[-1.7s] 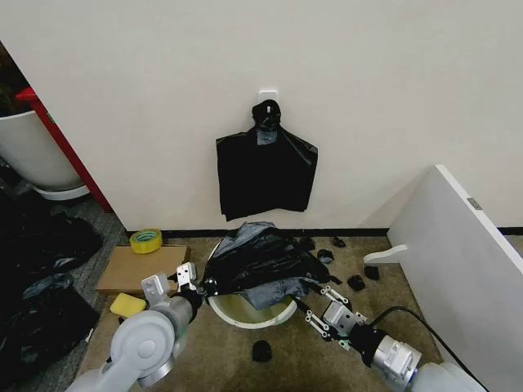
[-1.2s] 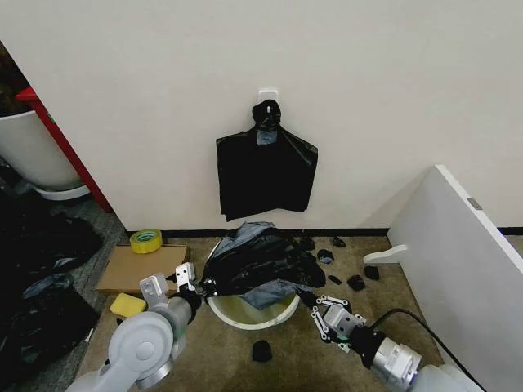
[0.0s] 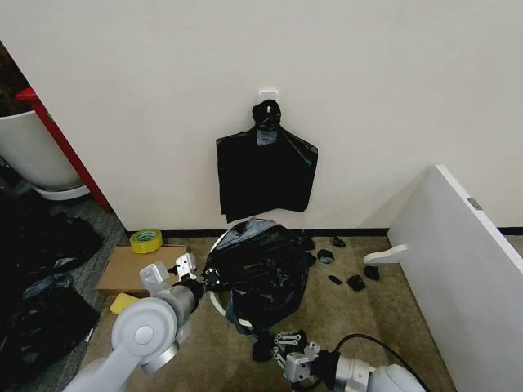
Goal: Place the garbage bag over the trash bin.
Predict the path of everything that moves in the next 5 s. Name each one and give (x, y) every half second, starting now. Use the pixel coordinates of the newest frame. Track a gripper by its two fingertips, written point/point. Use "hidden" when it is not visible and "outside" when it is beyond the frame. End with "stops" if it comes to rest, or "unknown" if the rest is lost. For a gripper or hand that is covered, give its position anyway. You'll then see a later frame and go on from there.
black garbage bag: (258, 274) (260, 277) (255, 269) (250, 265) (261, 286) (279, 306) (281, 307) (282, 309) (283, 311) (284, 313) (285, 316)
pale green trash bin: (256, 276) (258, 279) (254, 272) (249, 268) (260, 286) (278, 305) (280, 306) (281, 309) (282, 312) (283, 314) (284, 317)
robot's left gripper: (218, 268)/(218, 268) (221, 269)/(221, 269) (218, 267)/(218, 267) (205, 263)/(206, 262) (224, 267)/(224, 267) (239, 275)/(239, 275) (241, 274)/(241, 274) (241, 277)/(241, 277) (241, 281)/(241, 281) stops
robot's right gripper: (254, 336)/(254, 336) (262, 335)/(262, 335) (264, 337)/(262, 342) (276, 330)/(263, 362) (313, 234)/(284, 269) (306, 239)/(282, 272) (304, 246)/(292, 261) (296, 252)/(296, 252) (300, 244)/(291, 255) (296, 250)/(295, 251) (296, 246)/(296, 247)

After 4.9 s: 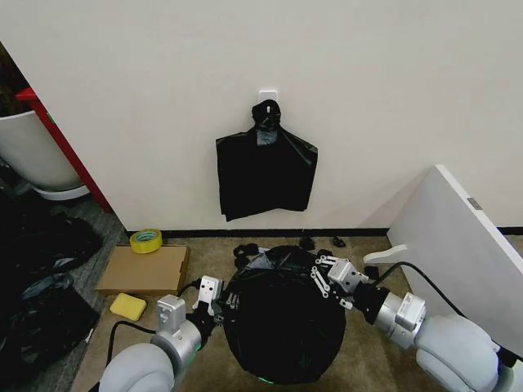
black garbage bag: (284, 314) (286, 321) (283, 321) (283, 323) (284, 323) (288, 324) (292, 328) (297, 332) (298, 332) (294, 330) (293, 329)
pale green trash bin: (284, 315) (285, 322) (282, 322) (282, 323) (283, 324) (287, 326) (289, 327) stops
robot's left gripper: (243, 283)/(243, 283) (247, 287)/(247, 288) (240, 287)/(240, 287) (241, 290)/(241, 290) (241, 289)/(241, 289) (247, 292)/(247, 292) (253, 285)/(253, 286) (261, 287)/(261, 287) (261, 288)/(261, 288) (254, 285)/(254, 285) (254, 286)/(254, 286)
robot's right gripper: (294, 252)/(294, 253) (308, 236)/(308, 236) (296, 251)/(290, 263) (302, 263)/(297, 284) (300, 277)/(300, 277) (307, 244)/(307, 245) (318, 262)/(318, 262) (320, 270)/(320, 271) (314, 272)/(314, 272) (318, 257)/(311, 268) (336, 245)/(318, 259)

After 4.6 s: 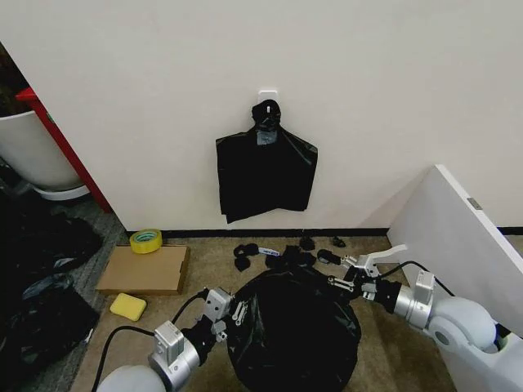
black garbage bag: (293, 330) (293, 329) (278, 299) (269, 275) (279, 279) (290, 283) (290, 289) (290, 291) (293, 294) (293, 296) (294, 301)
pale green trash bin: (292, 329) (292, 328) (277, 299) (268, 277) (278, 281) (288, 285) (288, 290) (288, 292) (291, 295) (291, 297) (293, 301)
robot's left gripper: (254, 285)/(255, 285) (254, 286)/(254, 286) (228, 271)/(228, 271) (231, 261)/(231, 261) (243, 262)/(243, 262) (250, 261)/(251, 261) (247, 264)/(247, 264) (248, 265)/(249, 265) (249, 266)/(249, 266) (249, 269)/(249, 269) (250, 273)/(250, 273)
robot's right gripper: (319, 256)/(310, 270) (339, 244)/(319, 257) (337, 231)/(312, 239) (306, 251)/(298, 254) (295, 276)/(294, 276) (283, 284)/(283, 284) (274, 278)/(274, 278) (289, 280)/(289, 280) (287, 279)/(287, 279) (283, 277)/(282, 277) (282, 277)/(282, 277)

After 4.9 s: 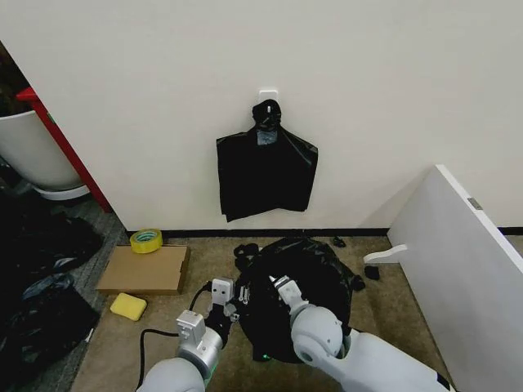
black garbage bag: (294, 300) (295, 305) (283, 295) (267, 283) (262, 279) (263, 274) (262, 273) stops
pale green trash bin: (293, 301) (293, 305) (282, 296) (267, 285) (261, 282) (262, 280) stops
robot's left gripper: (250, 273)/(250, 273) (250, 277)/(250, 277) (239, 273)/(240, 273) (233, 275)/(233, 275) (225, 282)/(225, 282) (220, 282)/(232, 277) (213, 283)/(241, 276) (207, 278)/(235, 275) (212, 262)/(239, 260) (154, 251)/(194, 252) (153, 277)/(197, 278)
robot's right gripper: (276, 279)/(276, 279) (273, 285)/(273, 285) (277, 275)/(272, 278) (291, 260)/(270, 273) (319, 248)/(284, 259) (322, 249)/(287, 258) (322, 248)/(288, 255) (322, 254)/(287, 262) (321, 257)/(286, 264) (355, 249)/(316, 254) (370, 267)/(327, 271)

